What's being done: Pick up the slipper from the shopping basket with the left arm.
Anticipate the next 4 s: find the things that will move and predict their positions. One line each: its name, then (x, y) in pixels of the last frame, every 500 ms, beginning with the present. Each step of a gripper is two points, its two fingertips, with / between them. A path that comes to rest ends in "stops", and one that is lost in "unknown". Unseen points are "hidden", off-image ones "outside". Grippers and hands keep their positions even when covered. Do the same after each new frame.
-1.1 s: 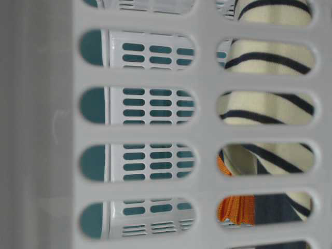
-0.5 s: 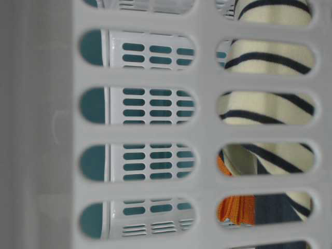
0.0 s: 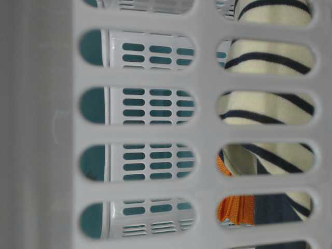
cream and navy striped slipper: (271, 112) (274, 111) (278, 111) (281, 110) (239, 109) hidden hidden hidden hidden
black robot gripper: outside outside outside (289, 117)/(284, 135) (234, 116)/(231, 132) outside outside outside outside

